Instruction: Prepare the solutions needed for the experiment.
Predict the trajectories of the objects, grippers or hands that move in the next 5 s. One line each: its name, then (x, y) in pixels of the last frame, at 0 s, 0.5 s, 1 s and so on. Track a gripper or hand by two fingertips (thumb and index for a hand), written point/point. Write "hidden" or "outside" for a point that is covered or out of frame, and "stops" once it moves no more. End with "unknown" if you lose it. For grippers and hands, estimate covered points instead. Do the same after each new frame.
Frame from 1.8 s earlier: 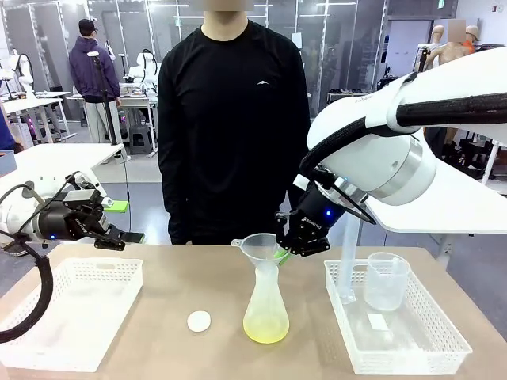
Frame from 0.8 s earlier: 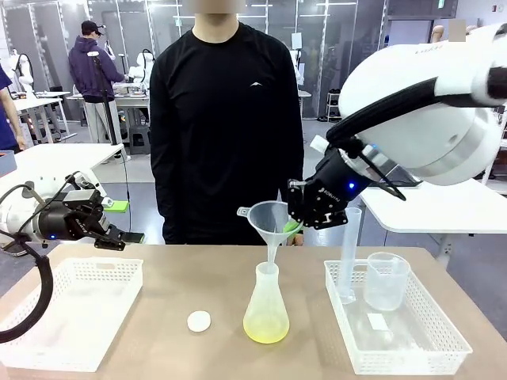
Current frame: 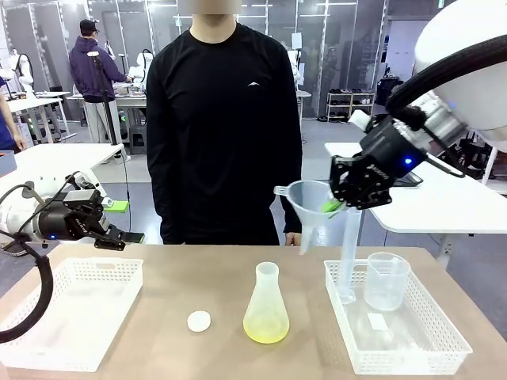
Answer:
translucent plastic funnel: (310, 205) (376, 235) (387, 260) (381, 286) (387, 320) (388, 328) stops
conical flask with yellow liquid: (266, 307) (266, 307) (266, 307) (268, 281) (257, 261) (258, 234) (253, 217) (263, 220) (254, 230) (244, 230) (242, 235)
white screw cap: (199, 321) (199, 321) (199, 321) (199, 321) (199, 321) (199, 321) (199, 321) (199, 317) (252, 193) (239, 197) (238, 202)
hand on the left: outside (232, 226)/(228, 236) (261, 254)/(261, 282) (263, 237)/(270, 260) (253, 220)/(261, 240) (255, 197)/(262, 212) (251, 166)/(249, 203) (204, 306)/(210, 324) (246, 188)/(256, 200) (244, 194)/(239, 200) (242, 197)/(239, 202)
hand on the right: (288, 245)/(295, 249) (292, 245)/(300, 249) (294, 234)/(300, 238) (298, 235)/(299, 239) (293, 228)/(289, 231) (278, 213)/(280, 221) (250, 196)/(259, 208) (253, 203)/(270, 211) (247, 208)/(261, 222) (235, 206)/(243, 220) (234, 209)/(240, 223)
robot's right gripper: (331, 214)/(330, 213) (402, 238)/(401, 238) (404, 266)/(403, 265) (399, 293)/(394, 290) (409, 301)/(385, 288) (409, 300)/(383, 287) (409, 300)/(383, 287) (409, 300)/(383, 287) (406, 287)/(382, 271) (391, 264)/(377, 241) (360, 246)/(354, 224)

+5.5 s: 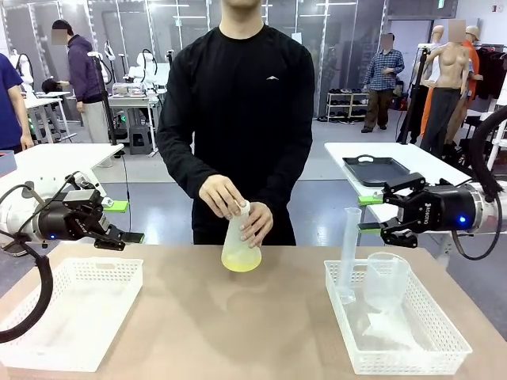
translucent plastic funnel: (388, 328) (388, 328) (388, 328) (388, 328) (388, 328) (388, 328) (388, 328) (389, 323) (390, 313) (392, 302) (379, 211)
conical flask with yellow liquid: (242, 241) (242, 270) (238, 284) (234, 296) (231, 302) stops
white screw cap: (240, 207) (239, 233) (236, 248) (232, 259) (230, 266) stops
white perforated basket: (393, 318) (393, 318) (393, 318) (393, 318) (393, 318) (393, 318) (393, 318) (392, 314) (391, 304) (390, 294) (372, 209)
translucent graduated cylinder: (348, 256) (348, 256) (348, 256) (348, 256) (348, 256) (348, 256) (348, 256) (348, 253) (349, 245) (350, 237) (345, 175)
translucent plastic beaker: (387, 281) (387, 281) (387, 281) (387, 281) (387, 281) (387, 281) (387, 281) (386, 278) (386, 271) (386, 264) (372, 191)
hand on the left: (239, 199)/(244, 205) (236, 227)/(245, 237) (222, 236)/(226, 246) (204, 240)/(202, 249) outside outside outside (314, 245)/(313, 255) (349, 279)/(352, 291) (385, 313)/(391, 328) (386, 217)/(383, 224)
hand on the right: (234, 213)/(241, 228) (250, 231)/(256, 243) (264, 235)/(269, 244) (278, 236)/(280, 242) (285, 234)/(288, 239) (290, 230)/(292, 235) (301, 224)/(302, 229) (318, 220)/(320, 226) (331, 225)/(340, 234) (345, 230)/(360, 241) (334, 179)/(354, 188)
robot's left gripper: (128, 210)/(143, 237) (128, 210)/(143, 237) (128, 210)/(143, 237) (128, 210)/(143, 237) (140, 186)/(156, 206) (169, 178)/(180, 178) (168, 179)/(179, 179) (202, 186)/(208, 169) (208, 187)/(214, 169) (216, 198)/(225, 178) (219, 227)/(234, 203)

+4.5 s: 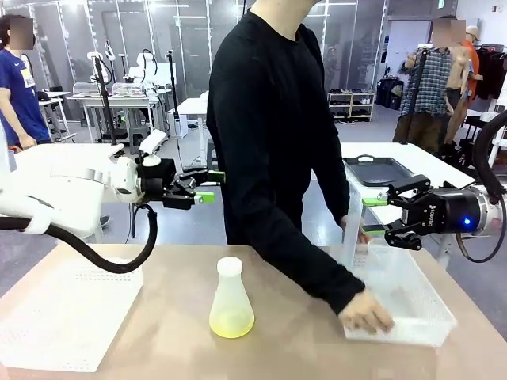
translucent plastic funnel: (392, 302) (379, 211) (368, 171) (375, 170) (382, 170) (386, 169) (387, 169) (387, 169) (387, 169) (387, 169) hidden
white perforated basket: (390, 294) (372, 209) (360, 168) (369, 167) (377, 166) (381, 165) stops
translucent graduated cylinder: (350, 237) (345, 175) (338, 141) (348, 143) (359, 145) (364, 146) stops
translucent plastic beaker: (386, 264) (372, 191) (356, 155) (366, 156) (375, 157) (380, 158) stops
hand on the left: (385, 313)/(391, 328) (386, 217)/(383, 224) (369, 171)/(367, 178) (375, 170)/(373, 177) (382, 168)/(380, 176) (385, 168)/(383, 176) (386, 168)/(384, 176) (388, 168)/(385, 176) (389, 168)/(386, 176) (395, 168)/(393, 175) (399, 167)/(395, 174)
hand on the right: (345, 230)/(360, 241) (334, 179)/(354, 188) (330, 148)/(341, 151) outside outside outside outside outside outside outside outside
robot's left gripper: (216, 198)/(225, 178) (219, 227)/(234, 203) (221, 238)/(240, 213) (217, 241)/(237, 216) (205, 261)/(229, 239) (196, 268)/(227, 250) (203, 268)/(233, 250) (208, 271)/(238, 255) (214, 276)/(246, 261) (213, 284)/(247, 270) (212, 285)/(247, 272)

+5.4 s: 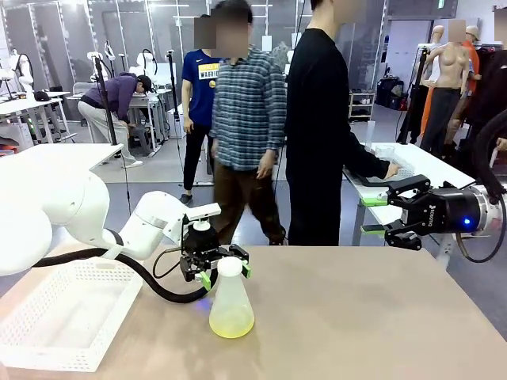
conical flask with yellow liquid: (231, 302) (231, 302) (231, 302) (229, 302) (226, 294) (222, 263) (195, 250) (152, 251) (110, 252) (86, 254) (85, 260)
white screw cap: (230, 266) (230, 266) (230, 266) (229, 265) (227, 256) (222, 226) (193, 214) (147, 214) (102, 214) (75, 216) (75, 223)
robot's left gripper: (212, 287)/(248, 275) (213, 289)/(249, 278) (223, 290)/(248, 283) (236, 288)/(243, 285) (238, 287)/(243, 285) (236, 262)/(244, 259) (215, 206)/(222, 203) (166, 203)/(173, 199) (119, 226)/(124, 222) (98, 233)/(103, 228) (90, 226)/(94, 221)

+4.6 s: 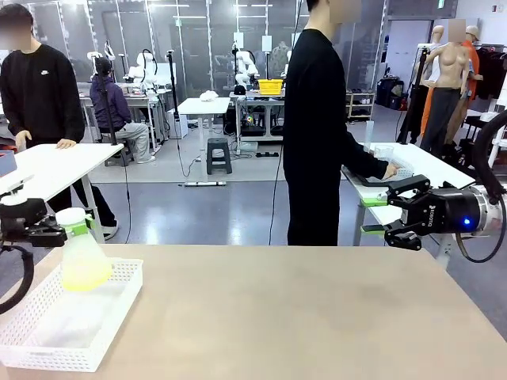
conical flask with yellow liquid: (82, 254) (85, 262) (88, 270) (92, 277) (95, 282) stops
white screw cap: (71, 216) (76, 224) (81, 233) (85, 241) (86, 249) stops
robot's left gripper: (96, 230)/(101, 226) (91, 227)/(95, 223) (102, 245)/(107, 240) (107, 254)/(111, 249) (109, 264)/(112, 258) (101, 266)/(110, 255) (92, 275)/(108, 253) (85, 276)/(101, 253) (84, 276)/(101, 253) (83, 276)/(99, 253) (21, 278)/(43, 258)

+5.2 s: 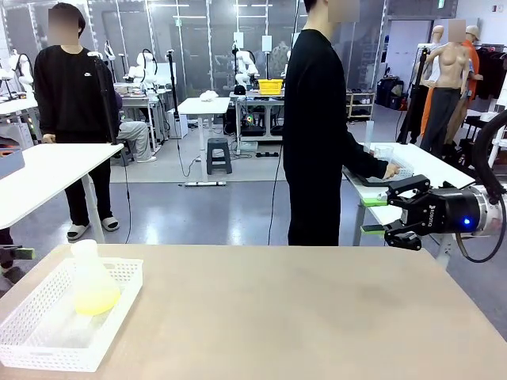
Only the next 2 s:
robot's left gripper: outside/(31, 253) outside/(30, 248) outside/(21, 242) stops

